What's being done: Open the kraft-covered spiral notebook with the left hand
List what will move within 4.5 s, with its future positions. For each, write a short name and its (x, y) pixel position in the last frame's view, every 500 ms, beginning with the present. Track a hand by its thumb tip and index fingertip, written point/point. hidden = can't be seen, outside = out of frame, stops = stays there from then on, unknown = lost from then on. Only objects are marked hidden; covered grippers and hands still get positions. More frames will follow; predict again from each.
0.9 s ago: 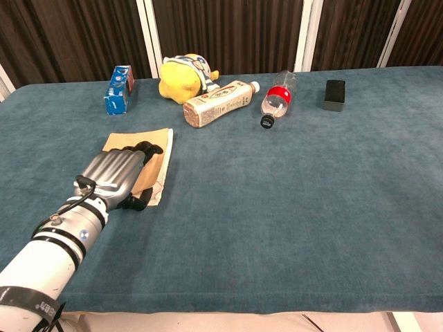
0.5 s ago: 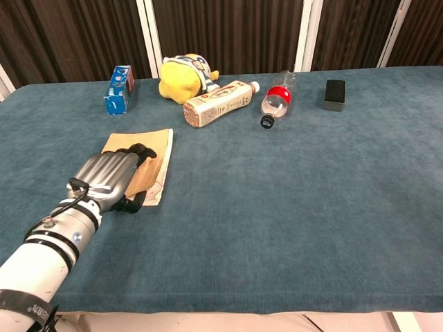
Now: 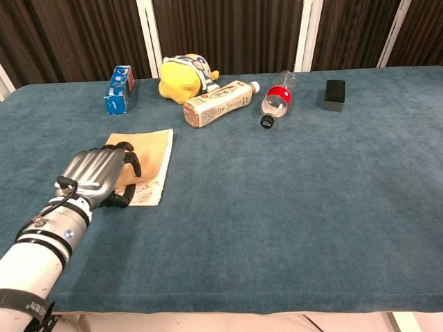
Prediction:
kraft-covered spiral notebook: (129, 168) (126, 169) (109, 165) (91, 156) (80, 157) (74, 156) (70, 151) (75, 165) stops
left five-fingered robot hand: (132, 185)/(138, 175) (119, 171)/(118, 148) (82, 139)/(78, 116) (35, 118)/(26, 93) (19, 132)/(17, 112) (15, 154)/(2, 111) outside outside outside outside

